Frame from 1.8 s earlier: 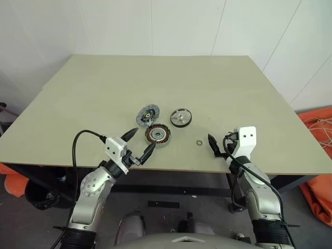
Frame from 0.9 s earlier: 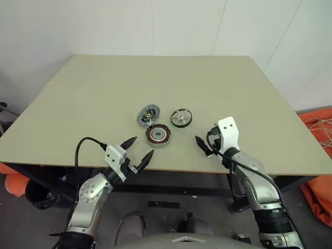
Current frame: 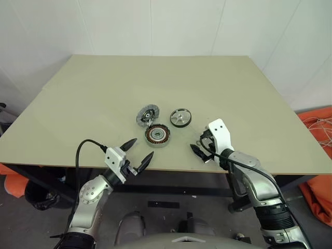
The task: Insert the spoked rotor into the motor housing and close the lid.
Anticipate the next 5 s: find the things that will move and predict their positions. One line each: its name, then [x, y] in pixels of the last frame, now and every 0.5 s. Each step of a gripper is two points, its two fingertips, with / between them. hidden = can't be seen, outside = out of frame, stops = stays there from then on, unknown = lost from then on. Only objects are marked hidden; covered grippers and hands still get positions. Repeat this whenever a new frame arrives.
right gripper: [190, 144]/[206, 134] [191, 143]/[199, 138] [185, 137]/[190, 134] [172, 133]/[176, 130] [182, 140]/[186, 137] [190, 140]/[195, 136] [189, 143]/[198, 137] [189, 145]/[198, 137] [189, 145]/[197, 139] [190, 144]/[193, 142] [166, 127]/[168, 125]

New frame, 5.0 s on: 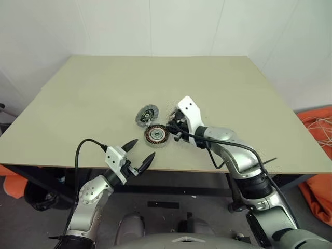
right gripper: [166, 127]/[168, 125] [160, 130]/[162, 128] [154, 133]/[156, 131] [155, 134]/[157, 132] [153, 135]/[158, 131] [159, 122]/[165, 117] [161, 131]/[166, 127] [157, 133]/[162, 128] [154, 132]/[159, 128] [150, 132]/[155, 128] [159, 125]/[164, 121]

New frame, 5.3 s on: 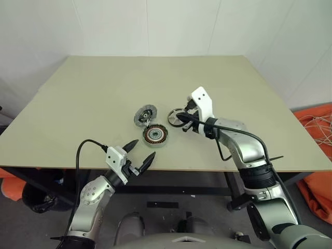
spoked rotor: [178, 118] [178, 118] [178, 118] [178, 118] [178, 118] [178, 117] [178, 114] [181, 115] [171, 122] [163, 125] [157, 128]
right gripper: [176, 115]/[182, 112] [179, 117]/[186, 115] [183, 118]/[185, 120] [180, 116]/[184, 120] [177, 117]/[182, 123] [174, 117]/[181, 124] [179, 119]/[181, 121] [183, 120]/[184, 122] [175, 128]/[176, 131] [167, 131]/[169, 134] [161, 134]/[163, 136]

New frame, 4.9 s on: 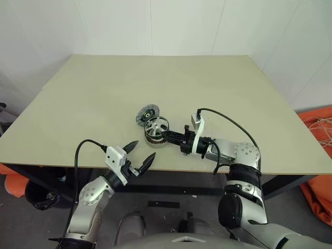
spoked rotor: [157, 128] [156, 130] [156, 132] stops
right gripper: [161, 133]/[163, 135] [160, 135]/[162, 137] [159, 129]/[163, 140] [161, 127]/[165, 140] [164, 127]/[168, 138] [166, 126]/[170, 132] [158, 120]/[160, 119] [155, 128]/[157, 127] [153, 134]/[155, 133] [155, 129]/[157, 127] [157, 141]/[158, 131]

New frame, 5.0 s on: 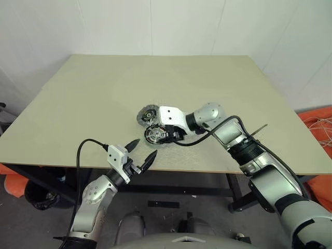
spoked rotor: [157, 134] [157, 134] [157, 134] [157, 134] [158, 135] [158, 135] [174, 123] [179, 127] [182, 124] [183, 123] [174, 127]
round motor housing: [157, 136] [157, 136] [157, 136] [157, 136] [158, 136] [158, 136] [174, 125] [179, 130] [181, 128] [182, 126] [174, 128]
grey motor lid: [149, 115] [149, 115] [149, 115] [149, 115] [153, 118] [154, 118] [173, 105] [190, 110] hidden hidden hidden
right gripper: [157, 141]/[158, 131] [166, 151]/[162, 130] [168, 156]/[159, 132] [167, 153]/[158, 130] [167, 148]/[158, 130] [167, 148]/[158, 130] [177, 136]/[175, 118] [174, 135]/[184, 121] [172, 128]/[184, 119] [172, 124]/[184, 118] [157, 124]/[164, 119]

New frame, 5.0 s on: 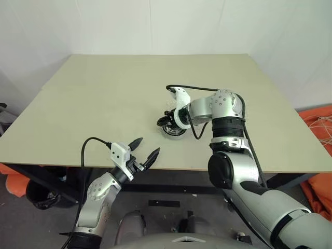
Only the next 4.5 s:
grey motor lid: hidden [187, 113] [187, 113] [186, 113] [182, 116] [175, 122] [174, 125] stops
right gripper: [157, 124]/[164, 119] [137, 101]/[140, 99] [162, 105]/[164, 103] [186, 110]/[188, 107] [183, 112]/[186, 109] [175, 116]/[178, 113] [167, 123]/[171, 119] [170, 109]/[174, 105] [168, 120]/[177, 109] [168, 125]/[175, 113]

